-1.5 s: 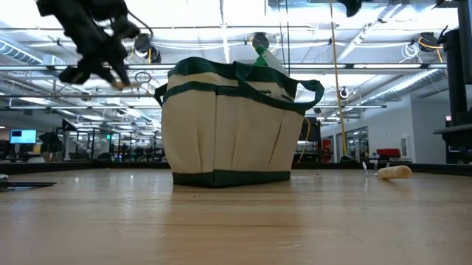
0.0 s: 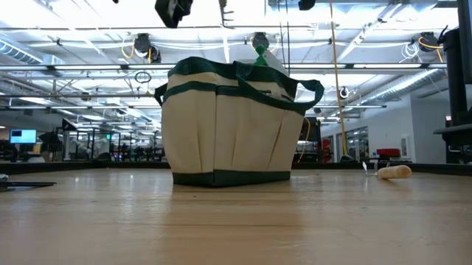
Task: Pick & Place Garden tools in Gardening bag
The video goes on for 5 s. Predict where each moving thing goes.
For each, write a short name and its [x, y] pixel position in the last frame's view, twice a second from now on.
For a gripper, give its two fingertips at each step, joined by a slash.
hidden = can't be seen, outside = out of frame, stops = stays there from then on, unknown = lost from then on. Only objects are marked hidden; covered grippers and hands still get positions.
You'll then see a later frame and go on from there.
wooden-handled hand cultivator: [223, 4] [233, 3] [242, 1] [249, 0] [250, 2] [250, 5] [252, 9] [255, 5] [258, 0] [236, 0] [215, 6]
robot's left gripper: outside outside outside outside outside outside outside outside [194, 4]/outside [170, 19]/[170, 3] [160, 12]/outside

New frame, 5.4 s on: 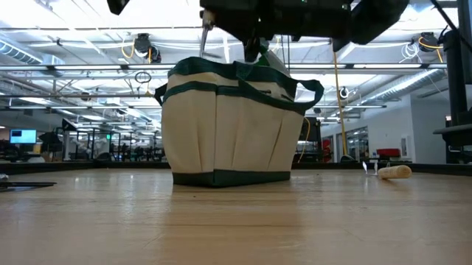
wooden-handled hand cultivator: [206, 29] [209, 41] [211, 45] [216, 60] hidden hidden hidden hidden hidden hidden hidden
robot's left gripper: outside [157, 5]/outside outside outside outside outside outside outside [151, 7]/outside [147, 18]/outside [147, 18]/outside
robot's right gripper: [199, 5]/[199, 11] [198, 26]/[198, 32] [198, 25]/[199, 33] [198, 23]/[199, 37] [198, 27]/[200, 41] [198, 30]/[202, 43] [188, 28]/[194, 42] [194, 29]/[203, 44] [185, 44]/[194, 59] [181, 72]/[190, 84] [178, 87]/[188, 96]

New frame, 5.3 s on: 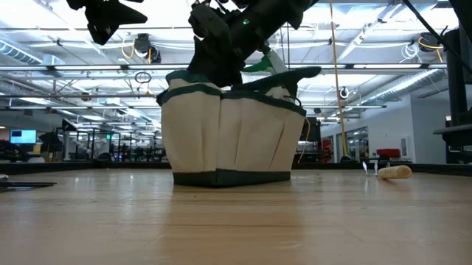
canvas gardening bag with green trim: [232, 129] [208, 124] [197, 113] [196, 113] [187, 126] [180, 127] stops
spray bottle with green trigger: [271, 107] [248, 105] [238, 105] [238, 105] [231, 104] [221, 109] stops
wooden-handled hand cultivator: hidden hidden hidden hidden [184, 74] [178, 70] [172, 64] [160, 45] [160, 46] [168, 64] [165, 81]
robot's right gripper: [180, 89]/[186, 94] [164, 68]/[168, 73] [163, 51]/[167, 57] [163, 51]/[167, 57] [165, 53]/[170, 61] [163, 48]/[166, 53] [161, 44]/[165, 50] [154, 24]/[157, 31] [155, 17]/[158, 24] [163, 48]/[167, 54] [163, 49]/[168, 57]

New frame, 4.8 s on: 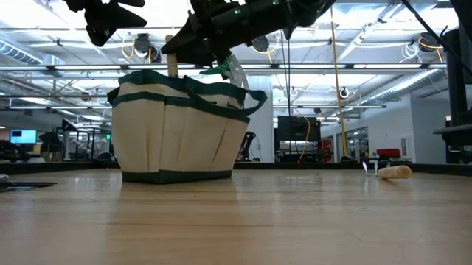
robot's right gripper: [164, 50]/[168, 56] [162, 48]/[170, 59] [166, 2]/[173, 14] [226, 7]/[226, 16] [311, 44]/[304, 49] [347, 75]/[334, 77] [391, 122]/[369, 123] [408, 142]/[384, 142] [404, 160]/[379, 158] [402, 169]/[378, 166] [405, 180]/[381, 176]

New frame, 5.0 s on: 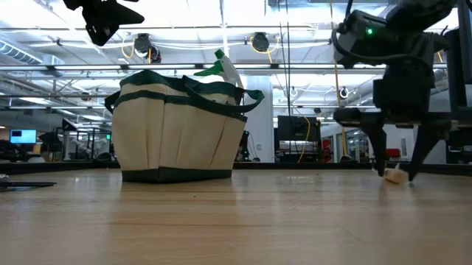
wooden-handled hand rake: [393, 174] [395, 172] [335, 88] [291, 26] hidden hidden hidden [172, 28] [172, 40] [170, 57] [164, 71]
robot's left gripper: [143, 19]/outside [143, 19]/outside [144, 18]/outside [144, 18]/outside [144, 23]/[139, 4] [141, 19]/[135, 0] [137, 16]/outside stops
robot's right gripper: [405, 180]/[381, 176] [383, 179]/[374, 177] [323, 109]/[318, 111] outside outside outside outside outside/[169, 1] [166, 10]/[168, 15] [161, 39]/[164, 44] [161, 37]/[164, 43]

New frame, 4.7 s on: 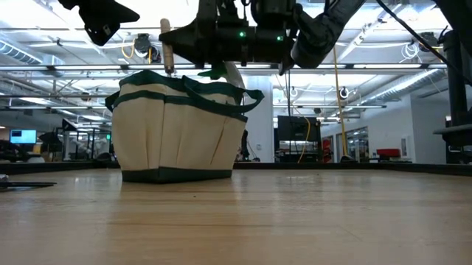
wooden-handled hand rake: [169, 66] [160, 75] [136, 107] stops
robot's left gripper: [138, 17]/outside [138, 17]/outside [138, 17]/outside [140, 13]/outside [137, 2]/outside outside outside outside outside outside outside
robot's right gripper: [162, 37]/[164, 41] [159, 34]/[163, 42] [157, 29]/[161, 41] outside outside outside outside outside outside stops

